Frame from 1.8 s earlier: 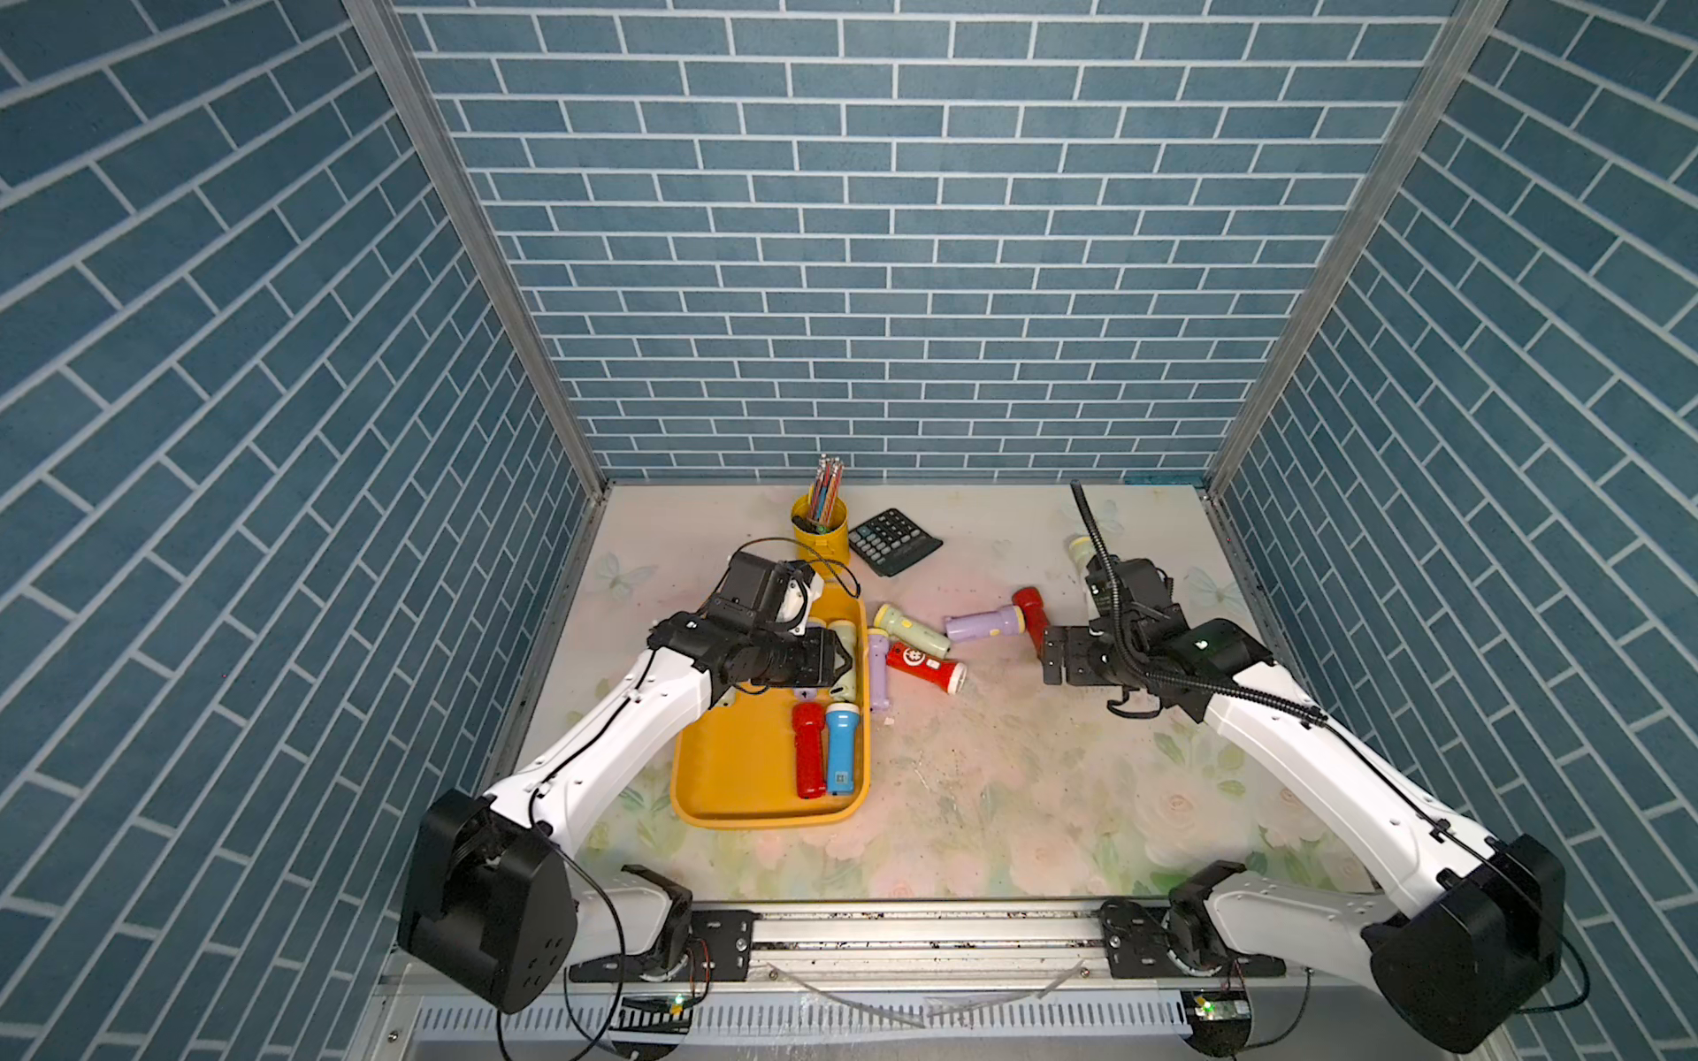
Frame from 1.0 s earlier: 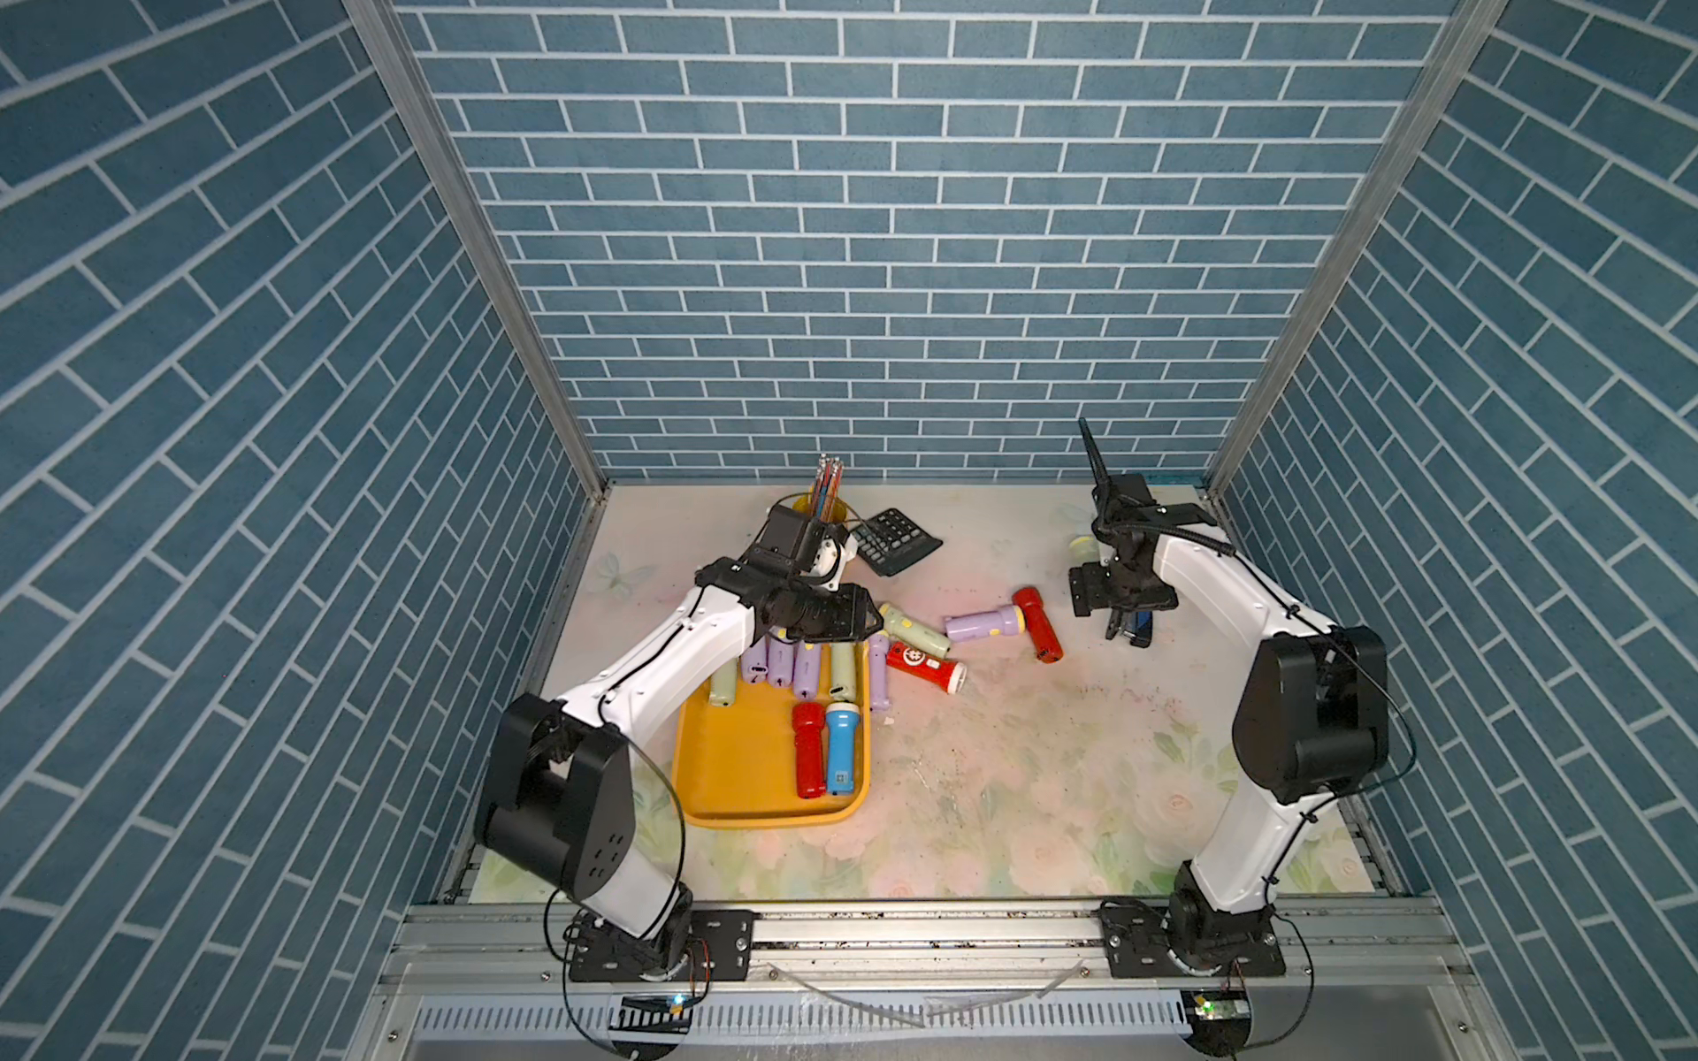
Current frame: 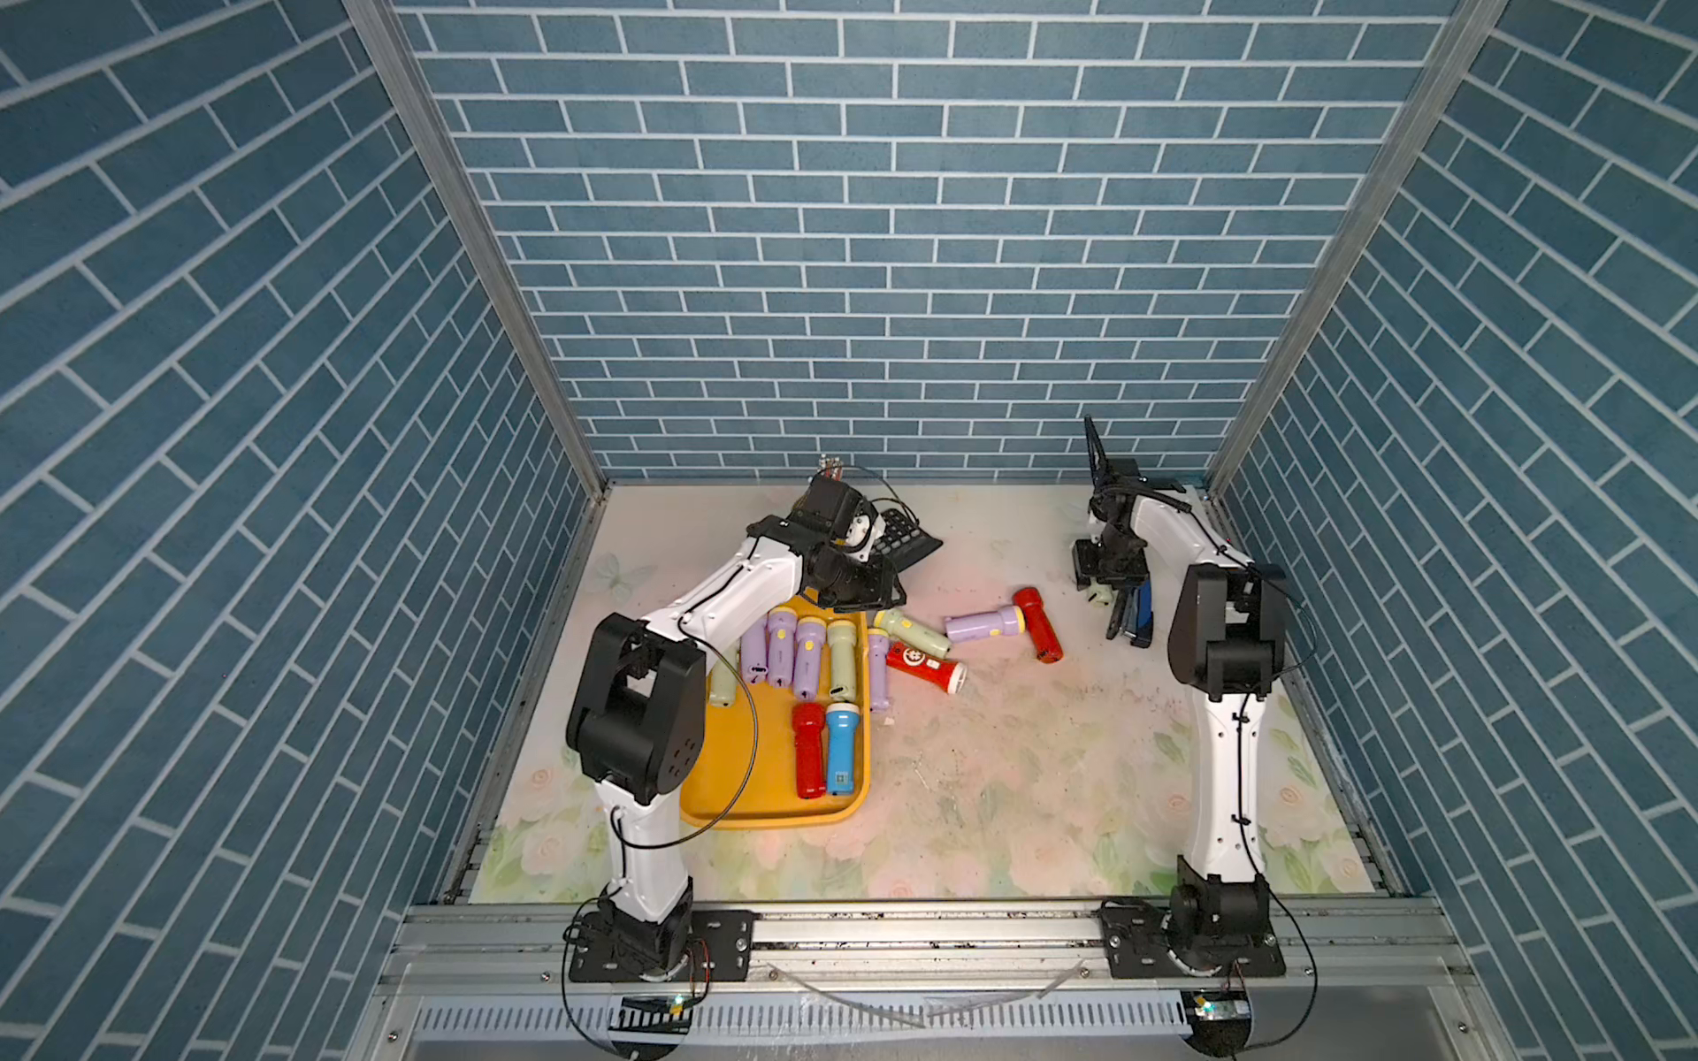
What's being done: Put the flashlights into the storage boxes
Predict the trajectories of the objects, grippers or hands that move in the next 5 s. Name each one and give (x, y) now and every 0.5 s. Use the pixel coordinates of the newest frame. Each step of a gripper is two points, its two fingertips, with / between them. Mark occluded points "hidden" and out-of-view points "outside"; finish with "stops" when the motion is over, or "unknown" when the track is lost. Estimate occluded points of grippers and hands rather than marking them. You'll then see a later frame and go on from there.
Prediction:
pale green flashlight: (1088, 568) (1093, 568) (1085, 544) (1015, 586) (972, 603) (948, 610) (915, 625) (882, 639) (821, 669) (772, 721) (772, 743)
robot's left gripper: (879, 602)/(905, 599) (883, 601)/(908, 599) (886, 591)/(911, 590) (927, 599)/(952, 604) (956, 609)/(980, 616) (952, 608)/(974, 614) (935, 619)/(955, 624) (885, 634)/(907, 636) (813, 660)/(836, 660) (765, 720)/(790, 717) (765, 743)/(789, 740)
robot's right gripper: (1079, 586)/(1113, 586) (1083, 591)/(1105, 590) (1063, 573)/(1086, 575) (995, 616)/(1014, 613) (951, 636)/(967, 627) (933, 640)/(948, 630) (928, 648)/(947, 636) (922, 651)/(967, 629) (920, 655)/(963, 635) (906, 658)/(946, 640) (905, 658)/(945, 640)

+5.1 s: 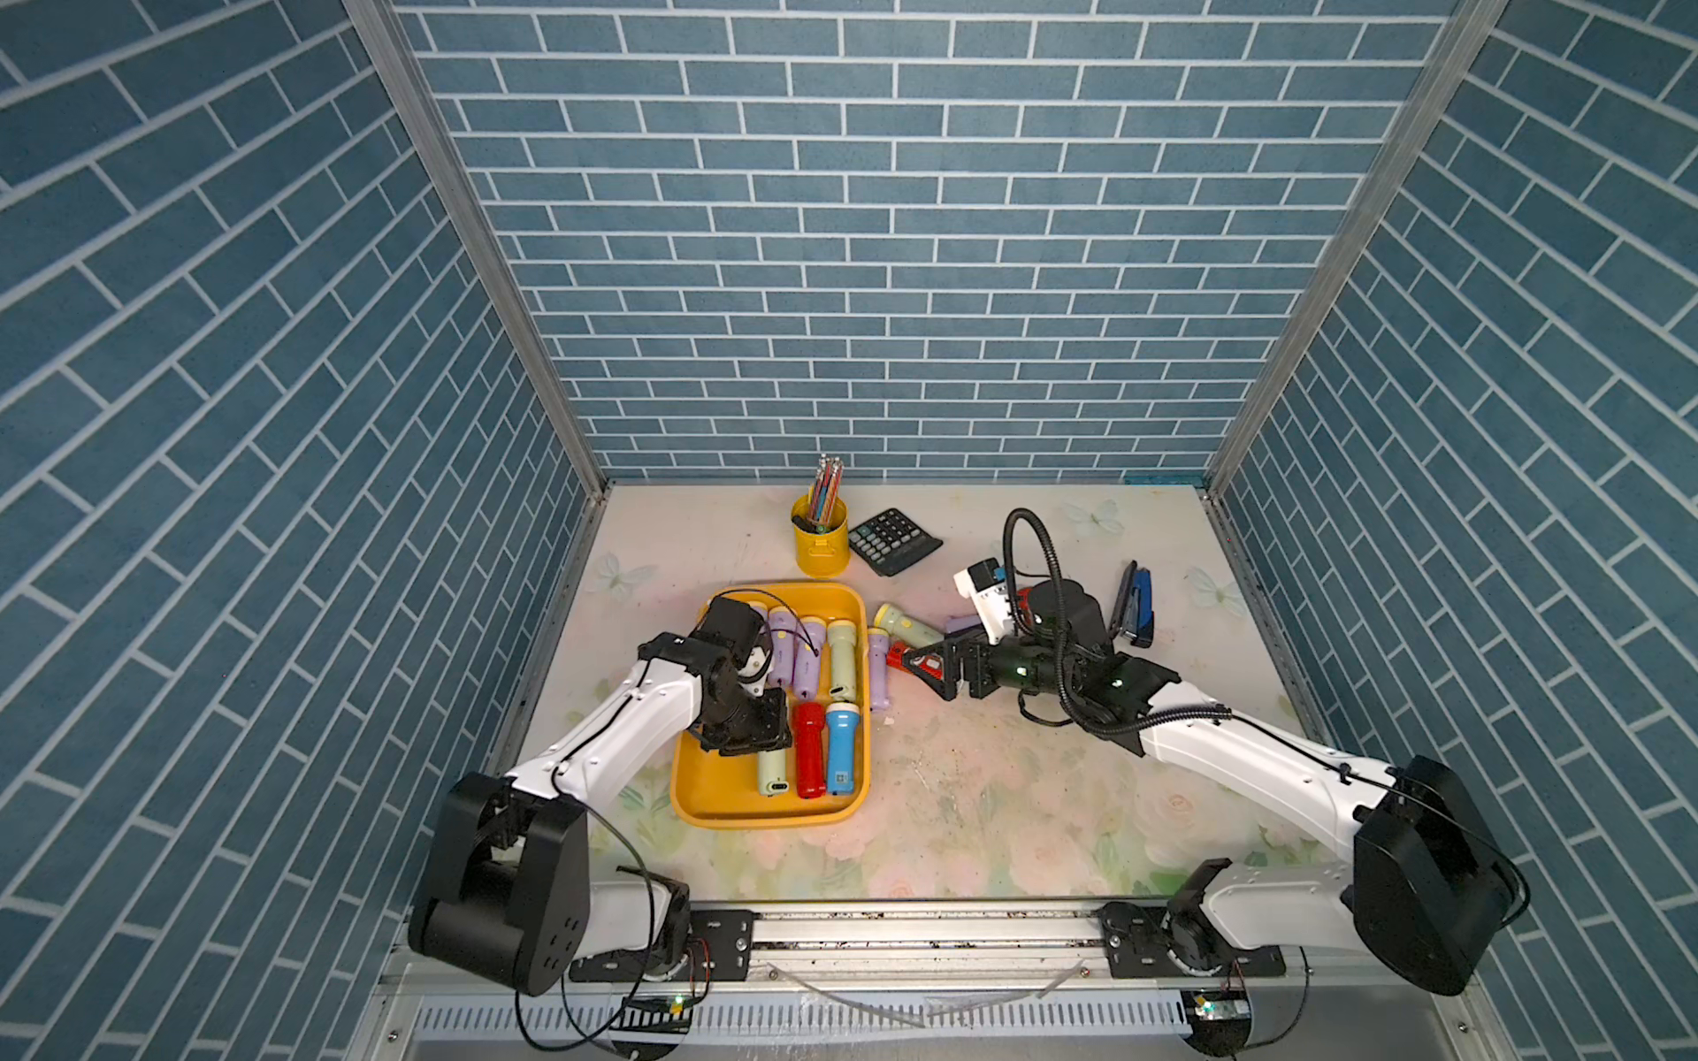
robot's left gripper: (765, 747)/(789, 743) (772, 747)/(796, 744) (765, 749)/(797, 745) (765, 739)/(798, 734) (767, 726)/(800, 721) (773, 712)/(805, 706) (788, 682)/(818, 676) (812, 648)/(841, 643) (821, 635)/(850, 630) (825, 636)/(853, 630) (834, 625)/(862, 621)
robot's right gripper: (905, 658)/(945, 640) (905, 657)/(945, 640) (904, 658)/(944, 641) (902, 658)/(943, 641) (907, 661)/(949, 646) (926, 658)/(973, 645) (964, 633)/(1020, 630) (1002, 623)/(1061, 616) (1034, 627)/(1073, 627) stops

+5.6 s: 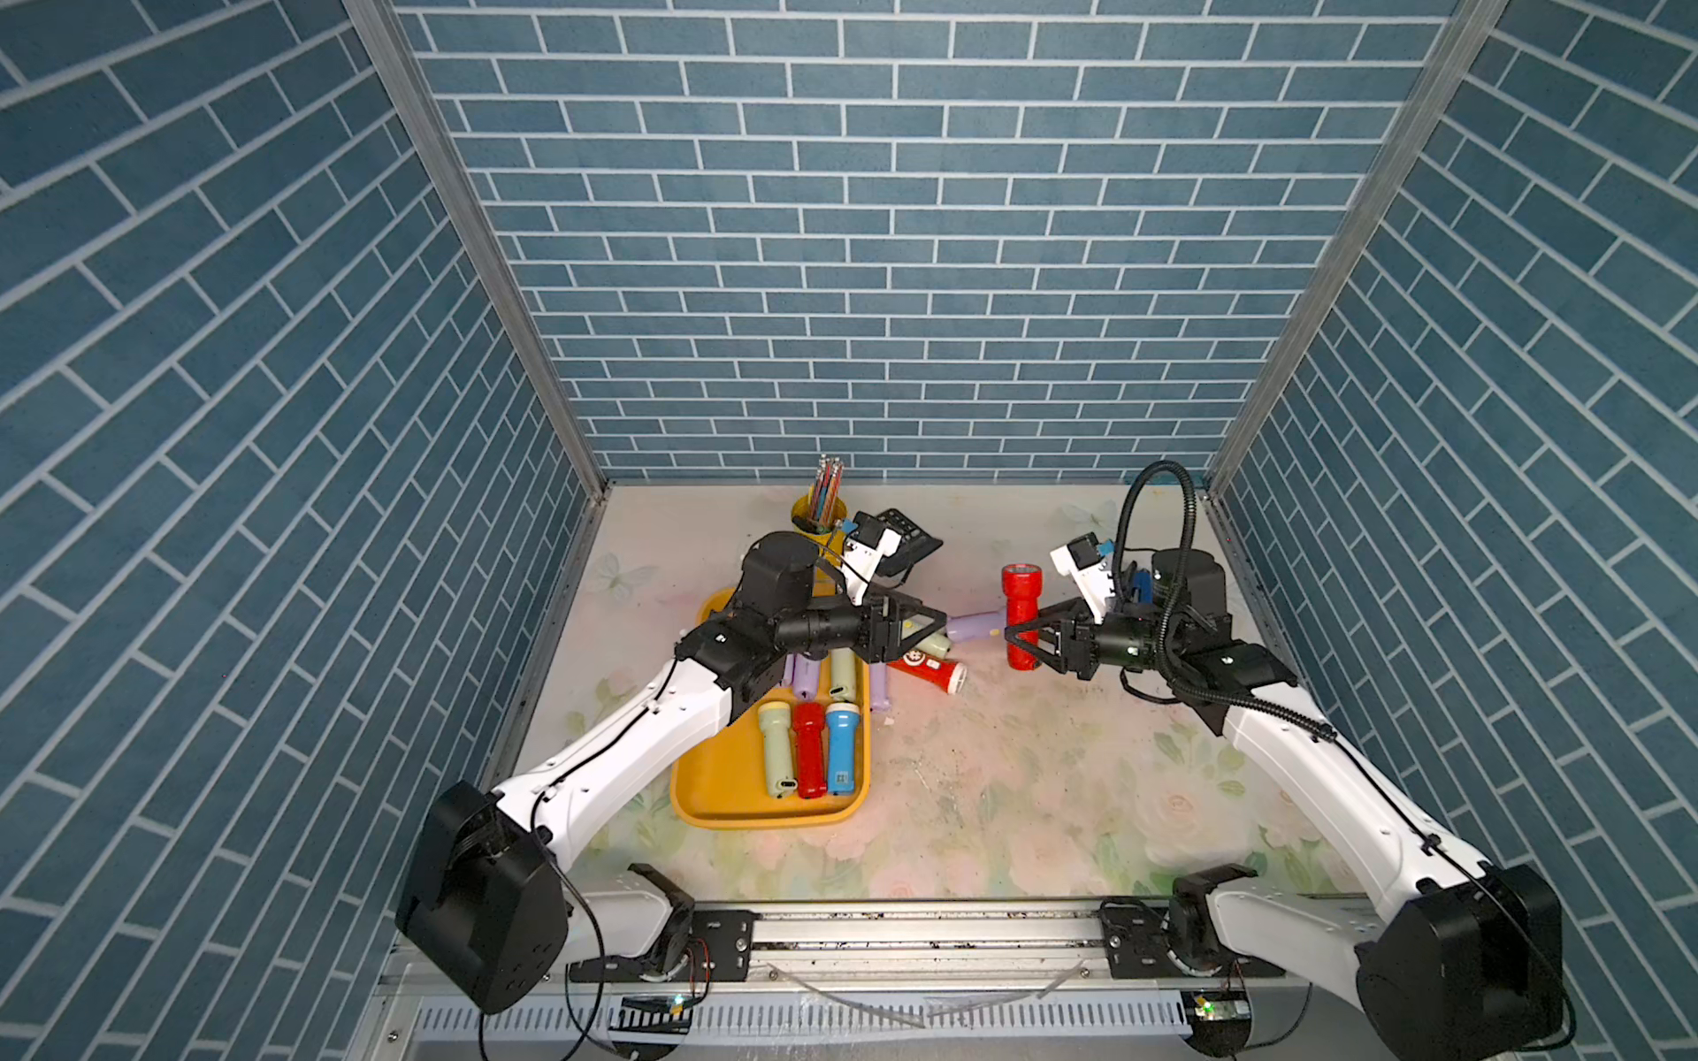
plain red flashlight: (1022, 615) (991, 632) (970, 650) (967, 653) (950, 661) (910, 682) (799, 735) (758, 746) (740, 755) stops
robot's left gripper: (923, 606)/(944, 619) (961, 615)/(976, 645) (969, 619)/(982, 650) (978, 621)/(988, 645) (974, 624)/(985, 646) (912, 650)/(933, 666) (792, 713)/(822, 716) (733, 728)/(765, 728) (725, 739)/(757, 737) (727, 747)/(762, 744) (734, 705)/(774, 700)
robot's right gripper: (1005, 633)/(1016, 622) (975, 654)/(978, 636) (962, 676)/(960, 655) (959, 678)/(956, 658) (956, 678)/(956, 644) (966, 681)/(988, 635) (972, 679)/(1004, 643) (972, 688)/(1005, 653) stops

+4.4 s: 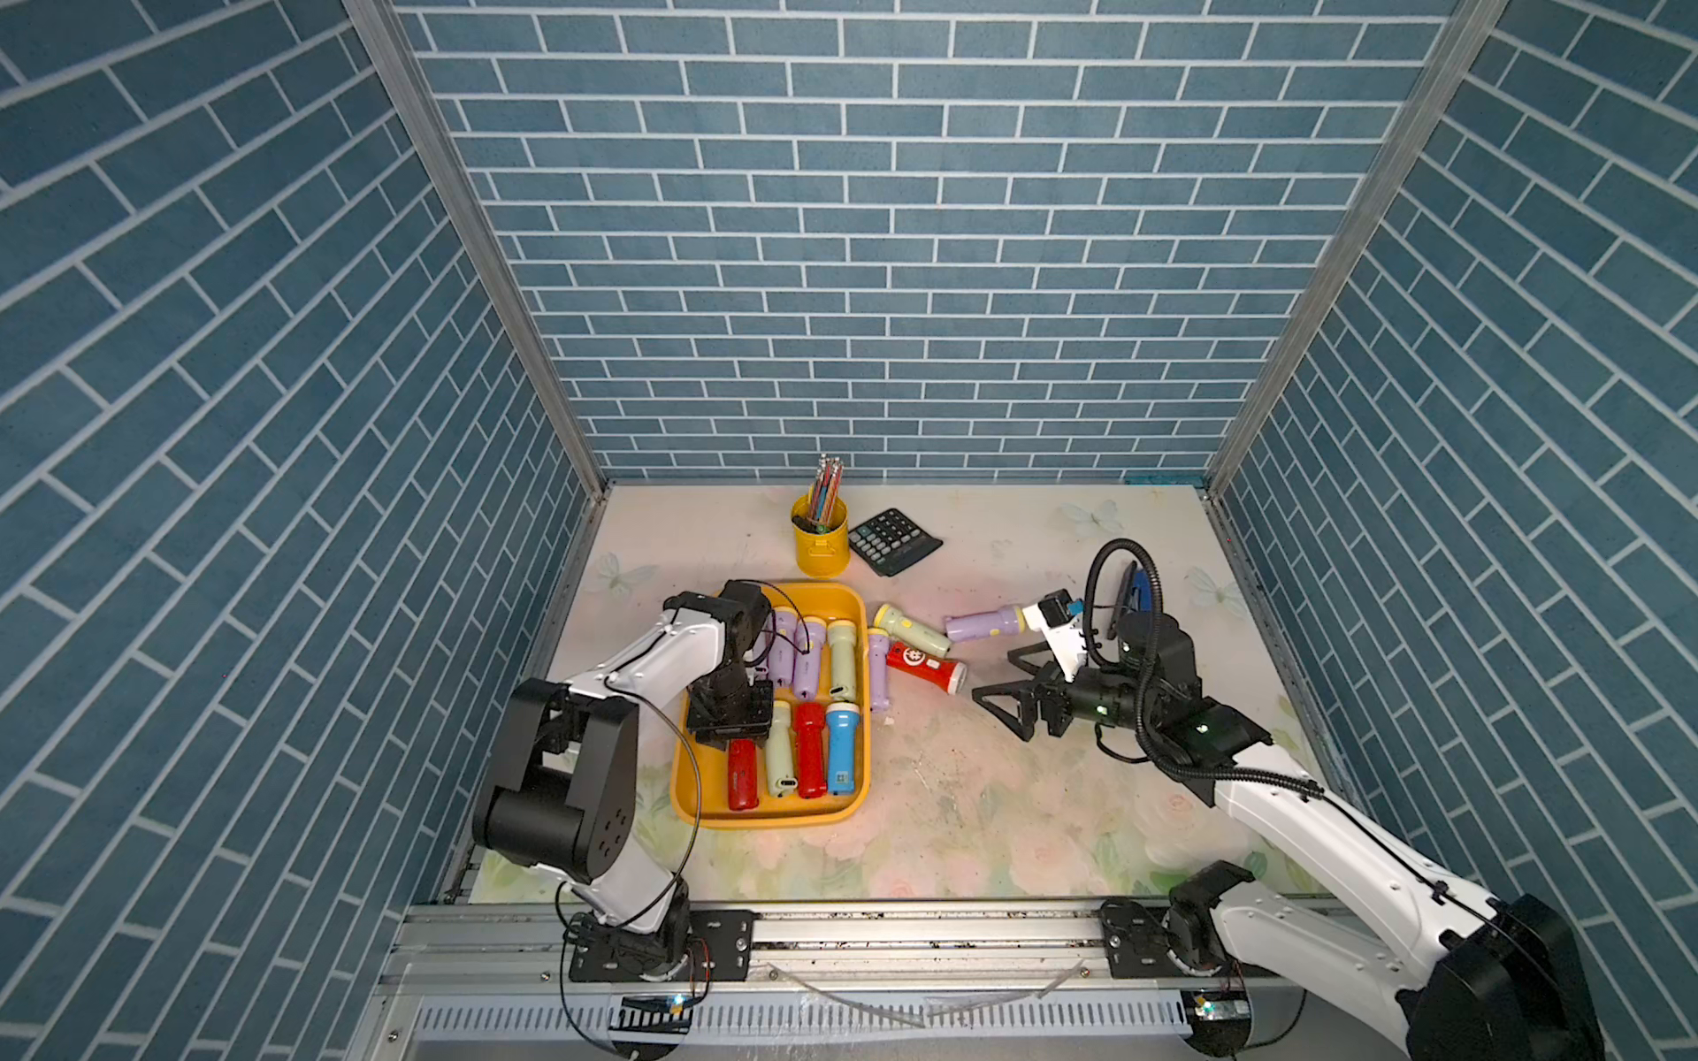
robot's left gripper: (729, 747)/(761, 745) (730, 725)/(769, 720) (764, 666)/(800, 660) (780, 657)/(812, 651) (780, 655)/(813, 650) (778, 655)/(811, 649) (779, 650)/(811, 644) (778, 646)/(811, 640) (782, 634)/(813, 631) (800, 602)/(826, 610) (811, 600)/(834, 621)
robot's right gripper: (974, 693)/(1007, 658) (976, 690)/(1012, 657) (976, 656)/(1025, 641) (960, 663)/(1013, 657) (957, 676)/(1004, 665) (933, 680)/(972, 658) (937, 694)/(967, 668) (935, 691)/(955, 669) (947, 686)/(964, 665) (945, 693)/(963, 675) (943, 696)/(961, 685)

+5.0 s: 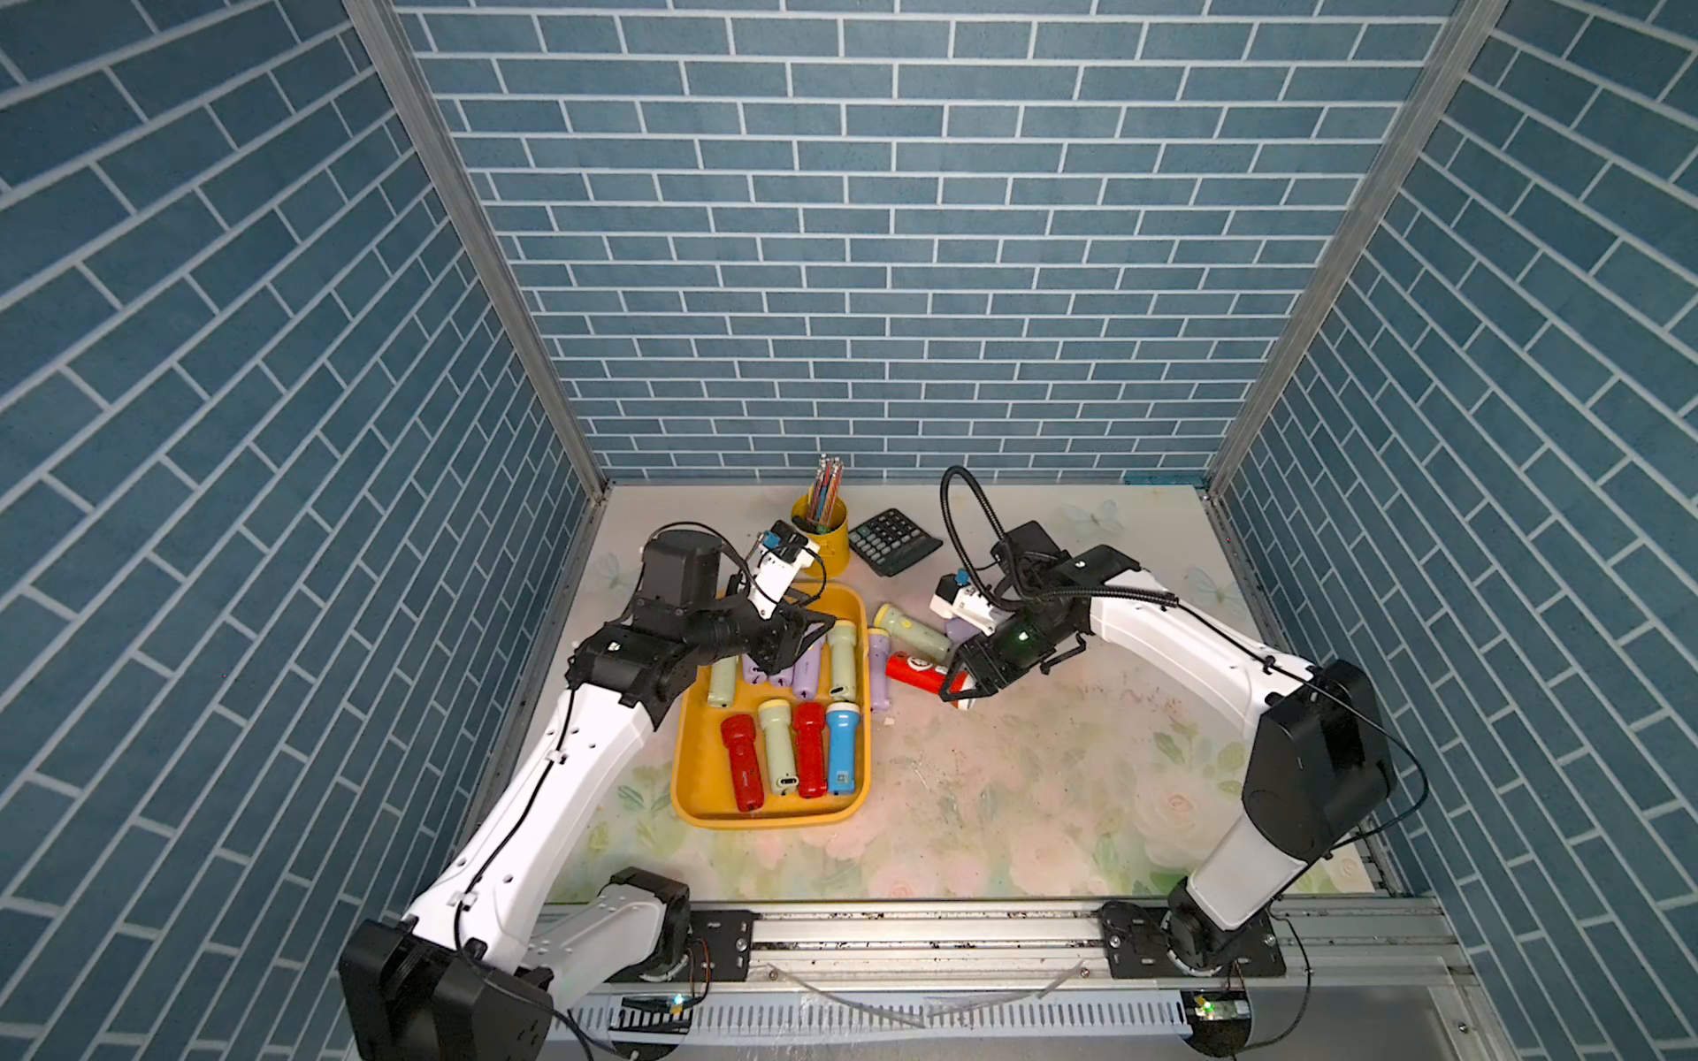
red and white flashlight: (929, 676) (926, 668) (926, 671) (926, 673) (914, 677) (869, 698) (824, 720) (817, 735) (821, 750) (824, 764) (825, 767)
robot's left gripper: (811, 600)/(834, 621) (875, 628)/(884, 674) (910, 634)/(907, 682) (922, 650)/(916, 693) (925, 663)/(921, 688) (887, 690)/(892, 715) (811, 712)/(834, 716) (816, 755)/(837, 750) (815, 757)/(839, 750) (805, 750)/(833, 742) (802, 741)/(830, 733)
robot's right gripper: (943, 696)/(961, 685) (945, 686)/(961, 681) (942, 684)/(956, 680) (942, 682)/(954, 679) (942, 678)/(954, 675) (966, 642)/(986, 637) stops

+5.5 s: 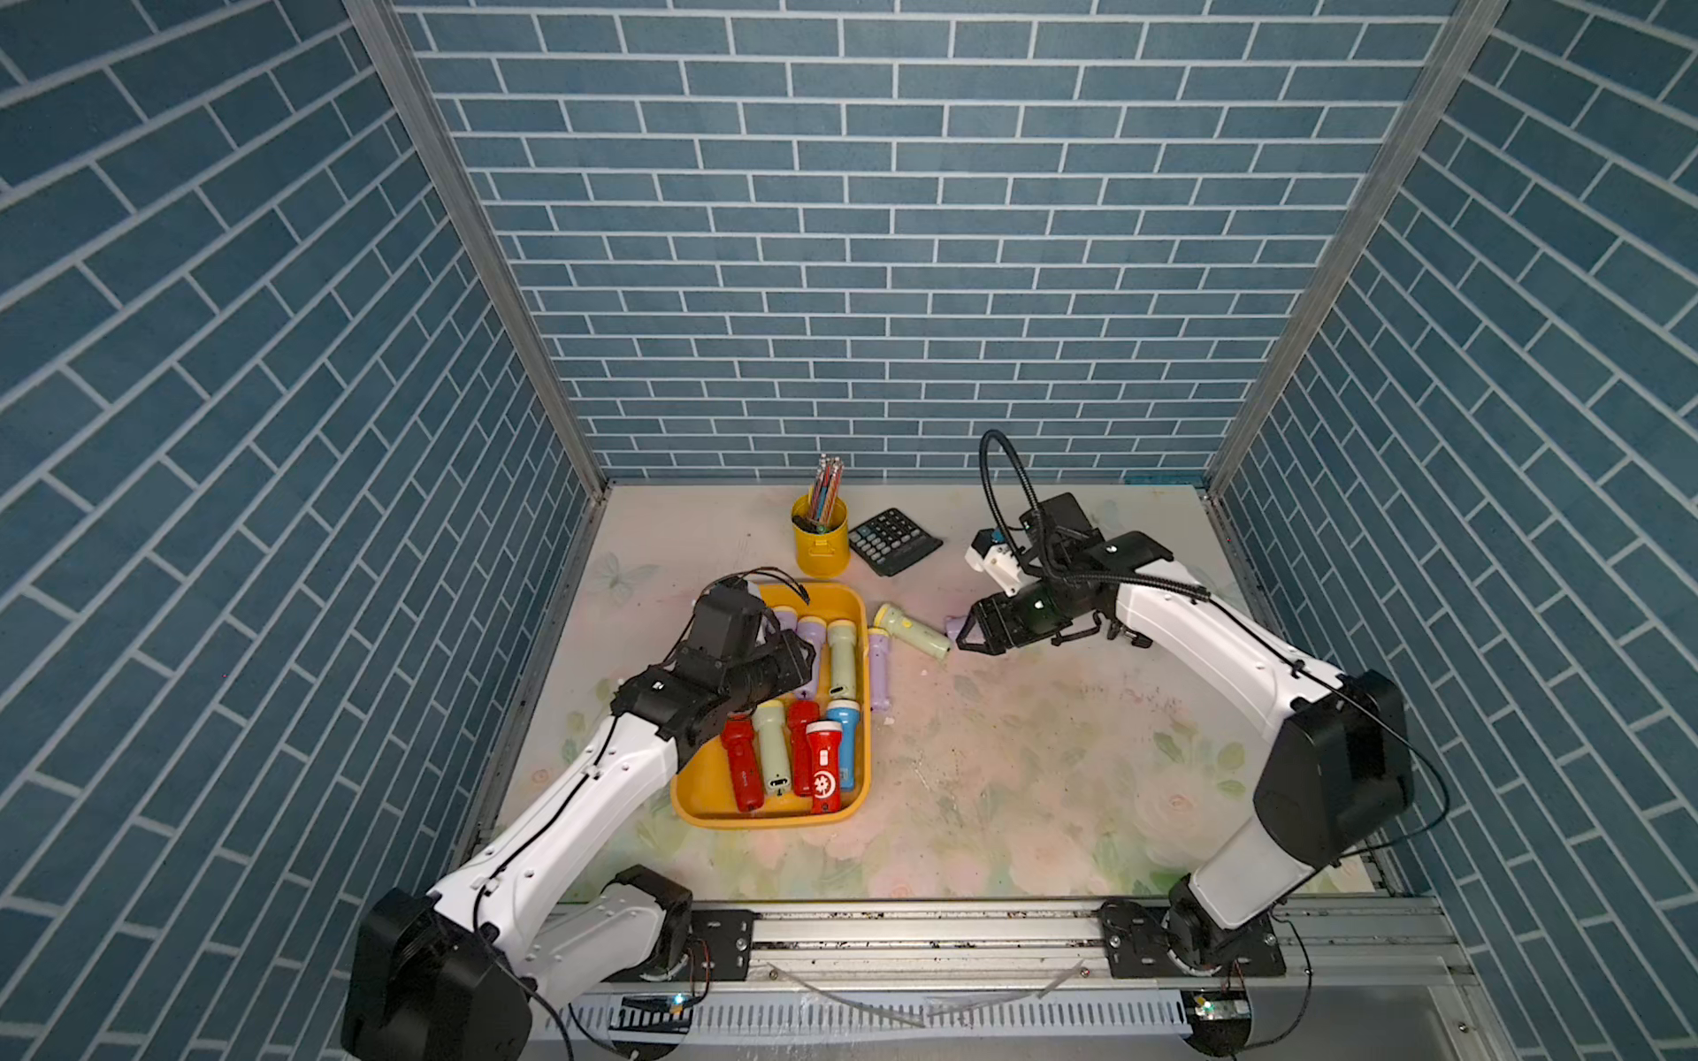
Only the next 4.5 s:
pale green flashlight with yellow rim: (910, 629) (910, 629) (910, 629) (918, 623) (929, 610) (942, 610) (932, 613) (931, 620) (883, 653) (802, 702)
robot's left gripper: (787, 663)/(813, 652) (784, 652)/(809, 640) (774, 645)/(798, 631) (771, 644)/(795, 631) (787, 618)/(809, 607) (865, 586)/(884, 596) (914, 612)/(928, 640) (941, 621)/(948, 643) (937, 621)/(944, 641) (830, 663)/(852, 669)
robot's right gripper: (958, 645)/(990, 635) (927, 635)/(955, 619) (911, 646)/(935, 630) (916, 648)/(932, 635) (927, 637)/(943, 625) (936, 641)/(949, 627) (928, 650)/(932, 629) (929, 666)/(928, 642) (929, 678)/(928, 632) (936, 690)/(954, 637)

